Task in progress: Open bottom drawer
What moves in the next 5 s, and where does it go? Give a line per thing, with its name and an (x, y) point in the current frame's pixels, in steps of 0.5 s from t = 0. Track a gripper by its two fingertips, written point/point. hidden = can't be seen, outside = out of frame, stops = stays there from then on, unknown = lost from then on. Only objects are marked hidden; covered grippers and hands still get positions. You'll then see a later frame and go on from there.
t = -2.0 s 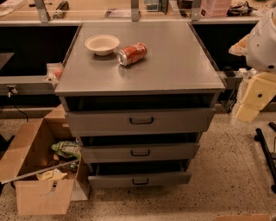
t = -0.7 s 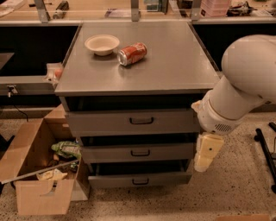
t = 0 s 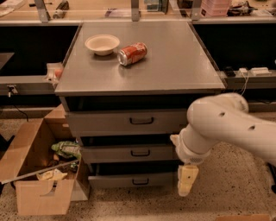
robot gripper with yellow fingers: (171, 137)/(182, 195) (163, 159)/(174, 209) (158, 169)/(169, 216) (154, 174)/(166, 219) (149, 179)/(160, 219) (150, 183)/(157, 219) (151, 187)/(155, 219) (151, 184)/(155, 219) (152, 177)/(155, 214) (152, 170)/(155, 206) (152, 167)/(153, 202)

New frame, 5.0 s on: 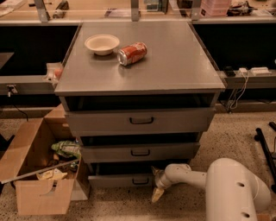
grey drawer with black handle: (140, 175) (140, 176) (140, 178) (140, 182) (140, 186) (140, 186) (140, 186) (140, 187) (140, 188) (140, 189) (141, 193)
robot gripper with yellow fingers: (152, 167)/(153, 202) (151, 167)/(152, 199) (151, 174)/(151, 194) (151, 183)/(151, 195) (151, 193)/(152, 205) (150, 192)/(152, 205) (150, 192)/(152, 205) (149, 194)/(152, 211) (148, 196)/(152, 217) (148, 200)/(152, 219) (149, 206)/(153, 219)

